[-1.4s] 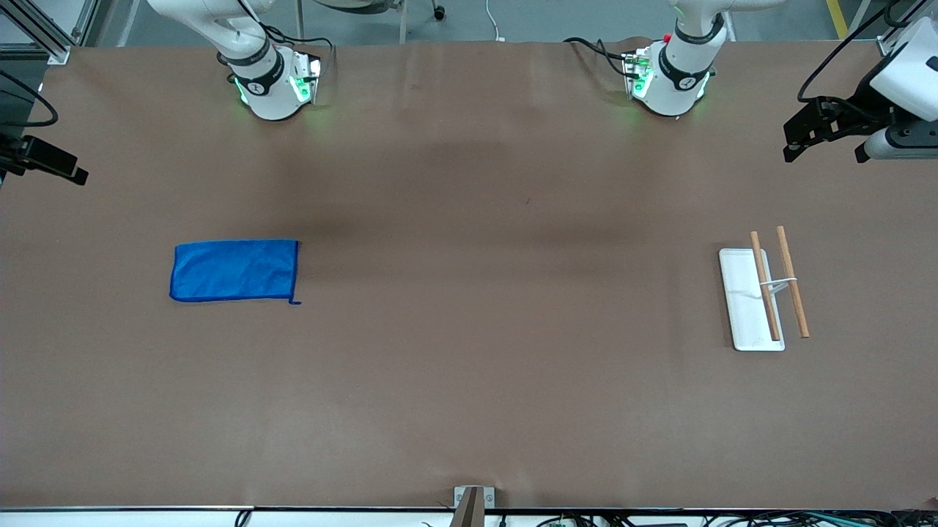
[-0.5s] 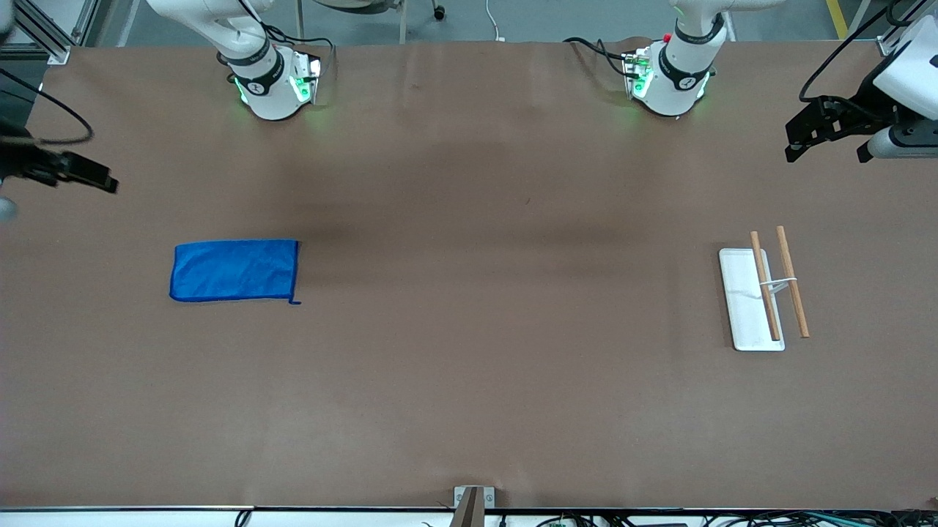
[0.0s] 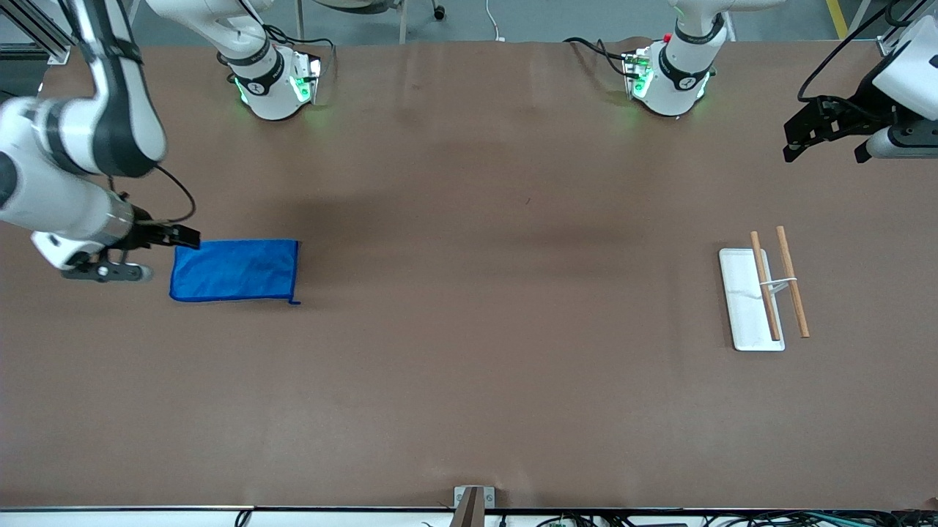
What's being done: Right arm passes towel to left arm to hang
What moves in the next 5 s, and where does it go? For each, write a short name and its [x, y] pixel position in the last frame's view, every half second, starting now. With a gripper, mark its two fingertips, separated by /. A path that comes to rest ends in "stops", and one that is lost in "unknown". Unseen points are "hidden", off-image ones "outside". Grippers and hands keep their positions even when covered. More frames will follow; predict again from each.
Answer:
blue towel: [234, 271] [234, 271] [234, 271] [234, 271] [237, 271] [248, 266] [323, 250] [424, 212] [478, 189] [505, 189] [533, 189]
robot's left gripper: [788, 157]/[853, 158] [788, 158]/[853, 158] [789, 158]/[854, 158] [789, 158]/[854, 158] [788, 157]/[854, 158] [784, 157]/[849, 158] [710, 172]/[758, 184] [624, 223]/[652, 236] [568, 245]/[571, 256] [537, 219]/[528, 224] [550, 213]/[538, 217]
robot's right gripper: [148, 242]/[193, 244] [185, 262]/[224, 262] [205, 263]/[238, 262] [216, 266]/[236, 265] [224, 263]/[226, 263] [224, 256]/[225, 256] [300, 243]/[302, 243] [417, 187]/[418, 186] [486, 161]/[487, 160] [536, 162]/[536, 161] [545, 164]/[546, 163]

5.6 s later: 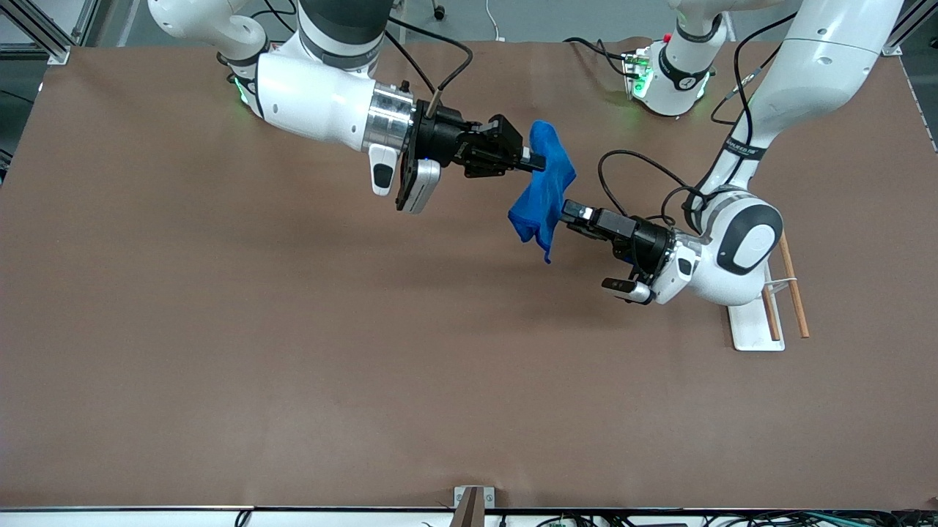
blue towel: [542, 189] [544, 189] [545, 189] [582, 221] [620, 254] [666, 281] [727, 294] [756, 296] [763, 291] [766, 286] [783, 278]
robot's left gripper: [563, 205]/[549, 208] [567, 205]/[556, 208] [559, 206]/[559, 206] [577, 212]/[577, 212] [616, 228]/[616, 228] [687, 260]/[687, 259] [743, 282]/[743, 281] [784, 280]/[785, 280] [804, 267]/[805, 266] [807, 259]/[807, 258] [830, 259]/[830, 258]
robot's right gripper: [544, 165]/[545, 164] [544, 165]/[545, 164] [544, 165]/[545, 164] [543, 166]/[546, 163] [469, 224]/[495, 208] [327, 264]/[368, 260] [198, 246]/[245, 250] [92, 205]/[146, 211] [46, 176]/[101, 183] [44, 176]/[101, 183] [32, 175]/[87, 183]

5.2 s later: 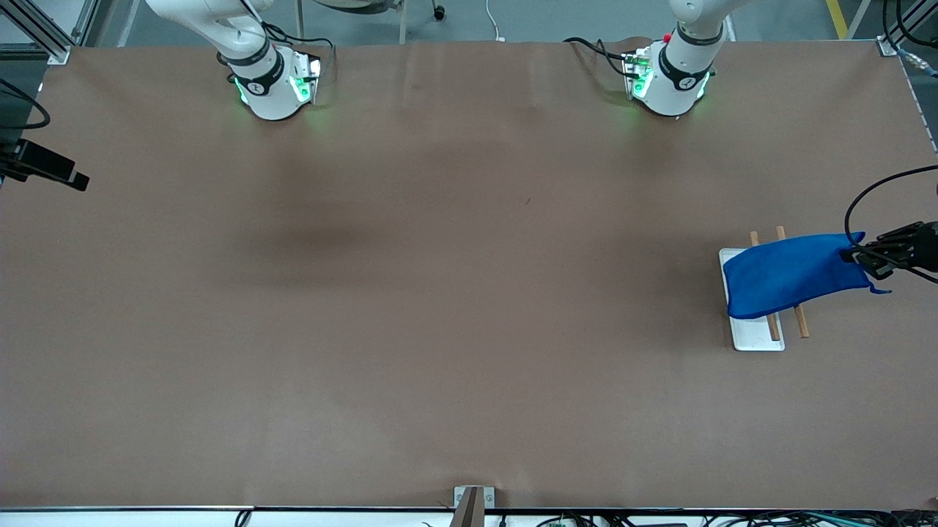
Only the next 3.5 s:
blue towel: [793, 274] [797, 277] [806, 275] [765, 280] stops
robot's left gripper: [843, 256]/[844, 256] [854, 262]/[855, 261] [875, 263]/[876, 262] [870, 269]/[886, 260] [875, 289]/[919, 277] [839, 265]/[897, 263] [827, 231]/[893, 234] [796, 181]/[862, 184]
robot's right gripper: [30, 176]/[85, 184] [12, 173]/[68, 183] outside/[52, 180] stops

